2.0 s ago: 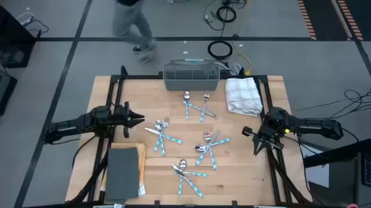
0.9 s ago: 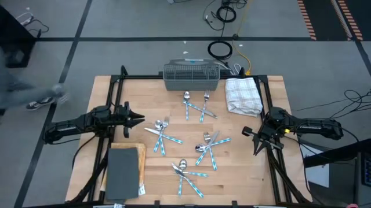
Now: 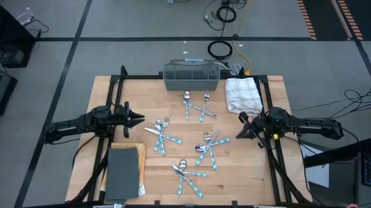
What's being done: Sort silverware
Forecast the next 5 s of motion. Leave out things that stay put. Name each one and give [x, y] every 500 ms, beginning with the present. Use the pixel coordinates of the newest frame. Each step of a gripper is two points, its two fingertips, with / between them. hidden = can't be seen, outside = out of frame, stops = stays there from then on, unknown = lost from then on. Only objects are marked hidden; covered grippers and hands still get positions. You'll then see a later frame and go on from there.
robot's left gripper: [145, 118]/[145, 120] [144, 114]/[145, 117] [144, 111]/[144, 113] [136, 97]/[136, 98] [127, 82]/[127, 84] [140, 94]/[142, 95] [135, 101]/[136, 103] [132, 102]/[133, 103] stops
robot's right gripper: [236, 137]/[236, 137] [232, 111]/[232, 111] [239, 97]/[239, 96] [244, 93]/[244, 93] [248, 85]/[250, 79] [217, 97]/[220, 90] [214, 130]/[215, 123] [206, 119]/[209, 113] [205, 116]/[208, 110] [204, 116]/[207, 110] [208, 116]/[208, 115]

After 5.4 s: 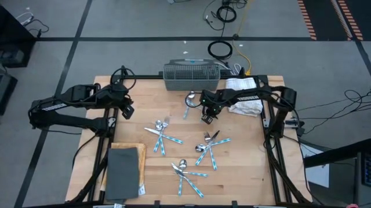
knife with blue patterned handle: [203, 108] [209, 107] [217, 105] [209, 80] [211, 61] [209, 62] [206, 65] [206, 68] hidden hidden hidden
robot's right gripper: [207, 114]/[208, 114] [214, 113]/[214, 113] [224, 112]/[225, 111] [219, 82]/[219, 81] [229, 59]/[229, 58] [225, 59]/[224, 59] [215, 64]/[215, 64] [213, 67]/[210, 65] [212, 59]/[209, 54] [213, 59]/[218, 55] [210, 107]/[215, 104]

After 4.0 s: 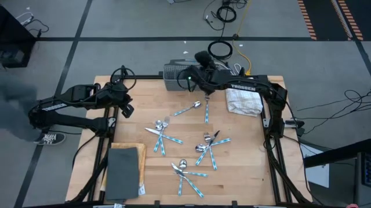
fork with blue patterned handle: [207, 107] [207, 107] [207, 107] [207, 107] [207, 107] [207, 107] [207, 109] [207, 113] [202, 109] [192, 93] [179, 66]
robot's left gripper: [131, 98]/[132, 99] [131, 98]/[132, 99] [131, 98]/[132, 99] [132, 101]/[133, 102] [135, 110]/[137, 111] stops
robot's right gripper: [212, 59]/[209, 54] [213, 59]/[218, 55] [210, 107]/[215, 104] [210, 117]/[219, 115] [206, 111]/[215, 110] [204, 112]/[212, 110] [206, 117]/[208, 117] [208, 121]/[208, 121] [207, 124]/[207, 124] [193, 104]/[193, 104] [183, 70]/[183, 70]

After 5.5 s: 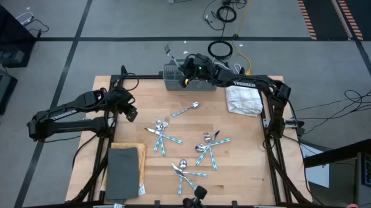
fork with blue patterned handle: [175, 61] [175, 64] [179, 66] [180, 76] stops
robot's right gripper: [179, 67]/[179, 67] [178, 71]/[178, 71] [183, 75]/[184, 75] [181, 76]/[186, 72] [179, 84]/[183, 77] [210, 135]/[213, 128] [209, 153]/[212, 145] [209, 154]/[215, 149] [208, 154]/[214, 150] [213, 152]/[213, 151] [210, 146]/[210, 146]

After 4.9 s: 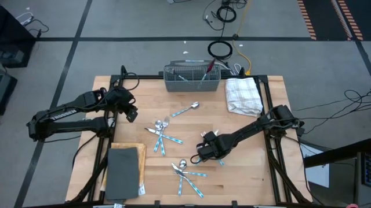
fork with blue patterned handle: [212, 148] [209, 140] [205, 134] [201, 128] [192, 117] [179, 94] [179, 63] [180, 68] [180, 73] [180, 75] [180, 77]
spoon with blue patterned handle: hidden [209, 134] [209, 132] [208, 128] [210, 121] [217, 110] stops
knife with blue patterned handle: [208, 147] [203, 148] [200, 149] [199, 150] stops
robot's right gripper: [211, 148]/[211, 148] [208, 140]/[208, 140] [204, 130]/[204, 130] [198, 126]/[198, 126] [193, 123]/[193, 123] [172, 93]/[172, 93] [179, 61]/[179, 61] [177, 67]/[177, 67] [176, 72]/[178, 70] [176, 68]/[180, 62] [206, 105]/[210, 98]

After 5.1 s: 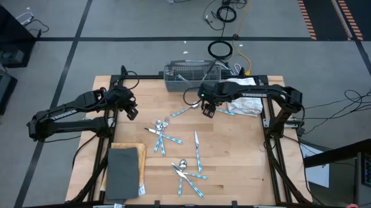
spoon with blue patterned handle: [217, 109] [217, 109] [217, 112] hidden hidden hidden hidden hidden [216, 71] [212, 73] [212, 73]
robot's right gripper: [207, 106]/[210, 100] [209, 112]/[211, 106] [213, 113]/[213, 112] [202, 97]/[202, 97] [207, 56]/[207, 56] [212, 62]/[212, 62] [219, 62]/[219, 62] [215, 68]/[215, 68] [215, 64]/[220, 63] [203, 93]/[207, 92] [195, 104]/[201, 103]

